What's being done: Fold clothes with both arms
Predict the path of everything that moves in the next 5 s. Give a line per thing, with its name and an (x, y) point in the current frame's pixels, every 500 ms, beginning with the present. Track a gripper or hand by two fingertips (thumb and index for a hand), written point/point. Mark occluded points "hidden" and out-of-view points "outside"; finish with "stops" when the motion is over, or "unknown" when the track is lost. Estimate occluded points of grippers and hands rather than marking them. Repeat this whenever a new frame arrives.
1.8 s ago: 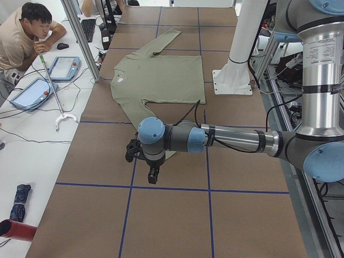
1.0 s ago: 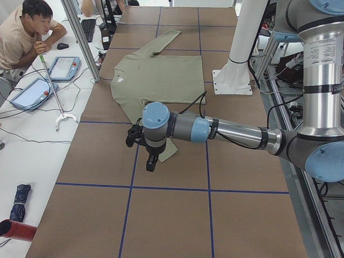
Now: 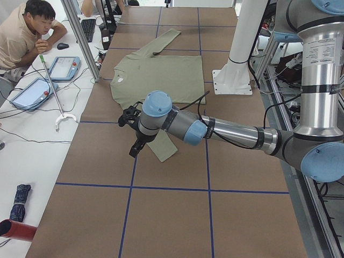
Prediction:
human hand on the right: (42, 41)/(40, 47) (42, 41)/(40, 47) (39, 40)/(39, 46) (36, 38)/(37, 45) outside outside outside outside outside outside outside
robot's right gripper: (167, 8)/(166, 4) (168, 20)/(168, 17) (168, 27)/(169, 25) (170, 29)/(171, 27) (171, 30)/(171, 28) (172, 31)/(172, 29) (172, 31)/(172, 29) (171, 31)/(172, 30) (169, 31)/(169, 31) (166, 28)/(166, 28) (162, 22)/(162, 22)

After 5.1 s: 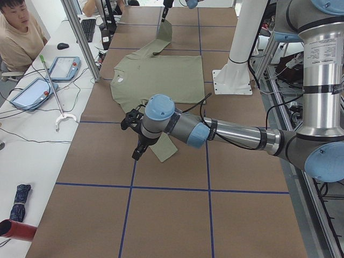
robot's left gripper: (138, 157)/(149, 141) (138, 157)/(149, 142) (138, 159)/(149, 143) (140, 162)/(150, 146) (140, 163)/(151, 147) (140, 163)/(151, 147) (130, 151)/(143, 136) (125, 142)/(139, 130) (138, 144)/(150, 133) (154, 148)/(166, 139) (161, 149)/(173, 141)
robot's right gripper: (161, 22)/(161, 22) (148, 29)/(148, 29) (134, 47)/(134, 46) (137, 69)/(137, 68) (138, 74)/(139, 74) (136, 76)/(138, 74) (131, 75)/(137, 69) (128, 63)/(132, 56) (134, 39)/(136, 33) (145, 18)/(145, 13) (154, 13)/(154, 8)

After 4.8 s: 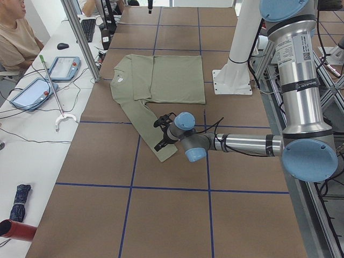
olive green long-sleeve shirt: (155, 88) (155, 88) (155, 88) (155, 88) (155, 88) (155, 87) (155, 85) (155, 83) (156, 81) stops
robot's left gripper: (159, 149)/(170, 140) (164, 151)/(175, 143) (167, 153)/(178, 146) (170, 154)/(178, 149) (172, 154)/(177, 150) (172, 148)/(172, 147) (151, 128)/(152, 127) (135, 92)/(135, 92) (135, 66)/(135, 66) (144, 57)/(144, 57) (156, 55)/(156, 55)
robot's right gripper: (152, 14)/(151, 9) (156, 13)/(155, 9) (156, 13)/(155, 9) (156, 13)/(155, 8) (156, 13)/(155, 8) (156, 13)/(155, 9) (159, 12)/(158, 7) (163, 7)/(161, 3) (165, 6)/(163, 1) stops

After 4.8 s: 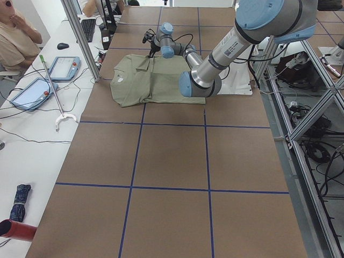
robot's left gripper: (152, 57)/(153, 57) (159, 53)/(159, 53) (158, 53)/(161, 47) (150, 56)/(156, 48) (143, 70)/(151, 62) (140, 81)/(150, 74) (141, 86)/(150, 78) stops
robot's right gripper: (166, 6)/(164, 1) (166, 6)/(164, 1) (165, 6)/(163, 1) (159, 10)/(157, 6) (153, 32)/(153, 26) (155, 55)/(155, 48) (155, 66)/(155, 58) (154, 70)/(153, 64) (153, 70)/(153, 66) (153, 68)/(153, 68) (152, 63)/(152, 63)

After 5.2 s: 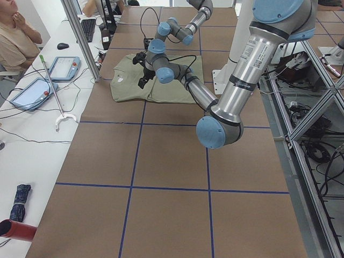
robot's left gripper: (142, 88)/(151, 80) (142, 86)/(151, 78) (145, 87)/(152, 77) (168, 89)/(170, 77) (184, 89)/(183, 80) (195, 99)/(193, 90) (203, 103)/(202, 95) (205, 104)/(203, 98) (204, 103)/(203, 99) (203, 98)/(203, 98) (201, 86)/(200, 86)
robot's right gripper: (151, 59)/(151, 59) (152, 55)/(152, 54) (155, 57)/(154, 51) (171, 48)/(172, 43) (183, 50)/(185, 47) (187, 50)/(189, 47) (187, 51)/(189, 47) (187, 51)/(189, 47) (187, 51)/(189, 48) (187, 51)/(189, 48) (190, 51)/(193, 49)

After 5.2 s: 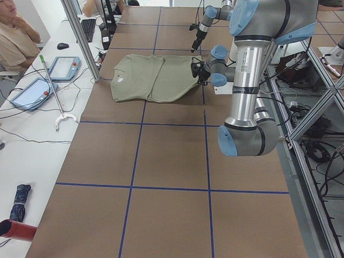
olive green long-sleeve shirt: (155, 77) (155, 77) (155, 77) (155, 77) (159, 74) (164, 73) (168, 74) (163, 76) (160, 76) (158, 77) (157, 77)
robot's left gripper: (199, 84)/(198, 83) (196, 81)/(196, 81) (196, 81)/(196, 80) (196, 81)/(196, 81) (196, 81)/(196, 80) (210, 68)/(210, 67) (204, 66)/(204, 66) (175, 72)/(175, 71) (153, 75)/(154, 75) (141, 86)/(141, 86) (137, 89)/(137, 89)
robot's right gripper: (192, 53)/(195, 50) (196, 57)/(200, 54) (198, 59)/(200, 56) (199, 59)/(200, 57) (200, 53)/(200, 52) (209, 36)/(209, 35) (201, 36)/(201, 36) (178, 37)/(178, 37) (160, 38)/(161, 38) (149, 46)/(149, 45) (145, 47)/(145, 46)

